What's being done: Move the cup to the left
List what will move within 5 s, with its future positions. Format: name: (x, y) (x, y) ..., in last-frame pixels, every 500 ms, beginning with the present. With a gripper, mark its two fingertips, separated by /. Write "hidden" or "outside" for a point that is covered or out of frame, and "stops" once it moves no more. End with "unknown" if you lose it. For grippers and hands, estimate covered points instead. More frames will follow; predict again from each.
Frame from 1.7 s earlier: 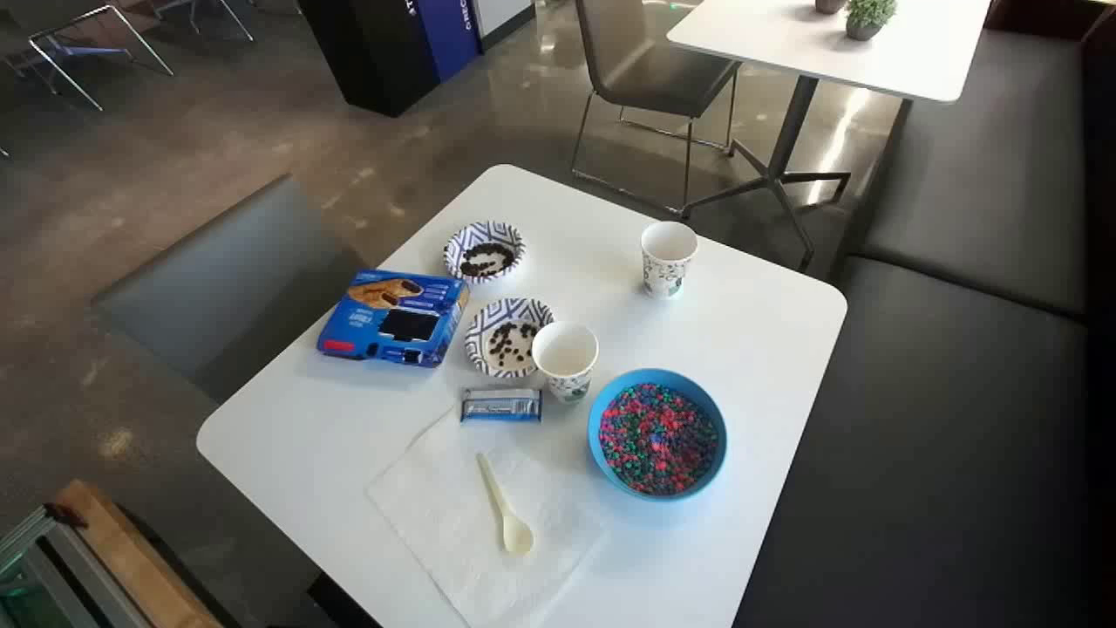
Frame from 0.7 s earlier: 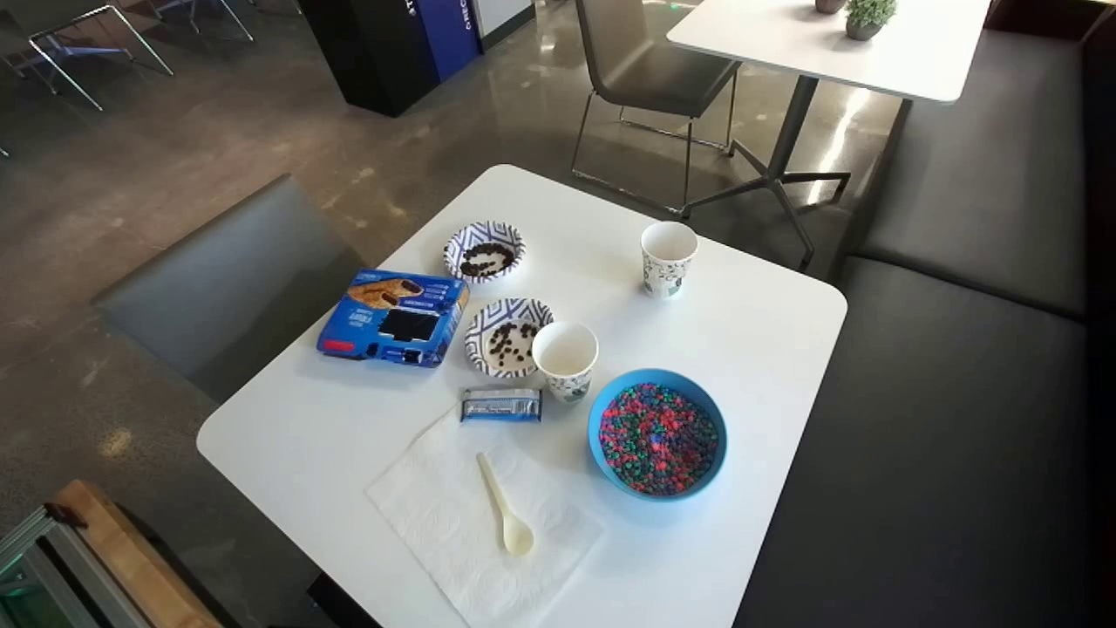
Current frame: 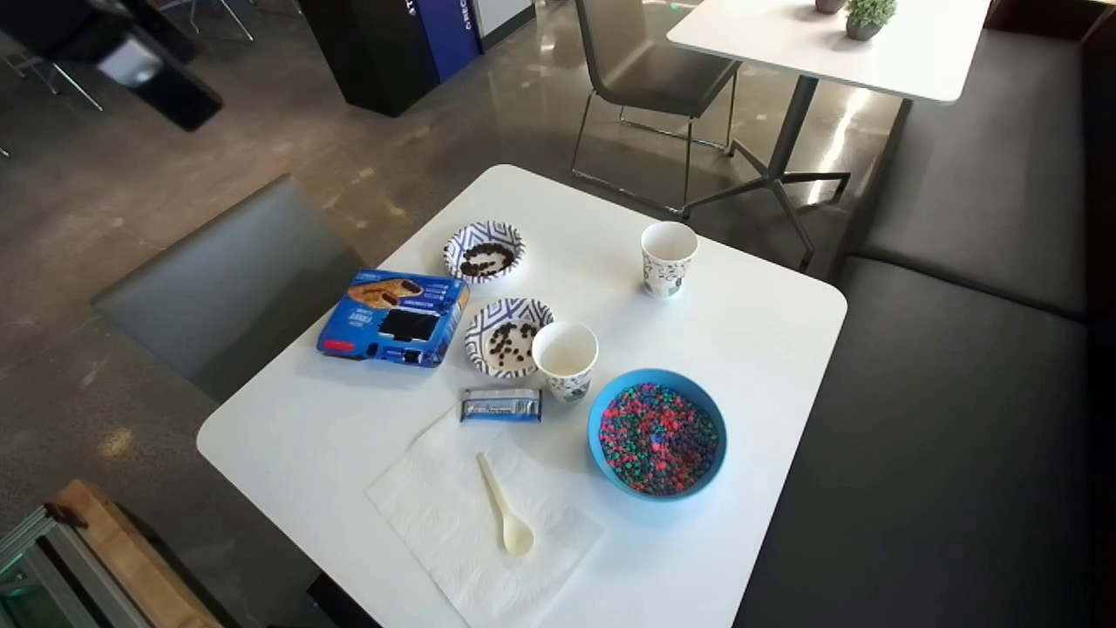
gripper: (212, 108)/(194, 58) (394, 153)/(353, 90) (487, 216)/(445, 159) (518, 279)/(482, 224) (534, 313)/(501, 260) (537, 313)/(504, 261) (526, 300)/(494, 249) (548, 318)/(518, 269) (563, 334)/(534, 291) (560, 336)/(545, 315) (561, 336)/(559, 332)

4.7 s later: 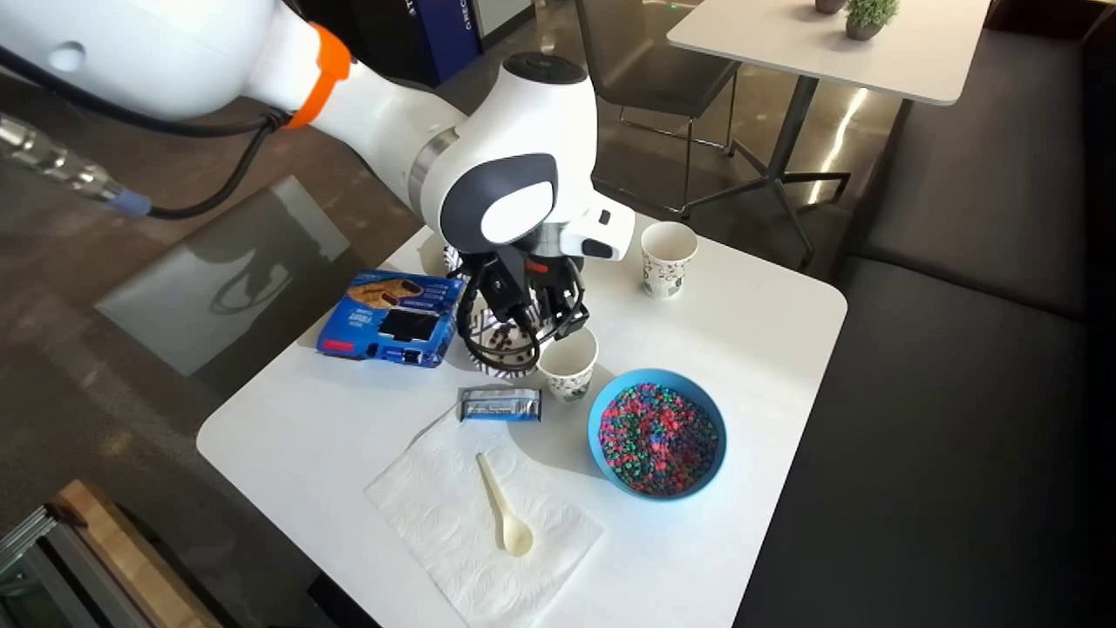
white patterned paper cup: (565, 361) (578, 340) (591, 319) (591, 285) (588, 249) (588, 237) (589, 234) (589, 223) stops
gripper: (560, 338)/(548, 320) (566, 331)/(565, 329) (573, 297)/(571, 296) (573, 261)/(571, 261) (568, 233)/(566, 233) (567, 224)/(566, 224) (568, 220)/(566, 220) (568, 212)/(566, 213) (576, 215)/(574, 215) (577, 219)/(573, 220) (581, 196)/(547, 202)

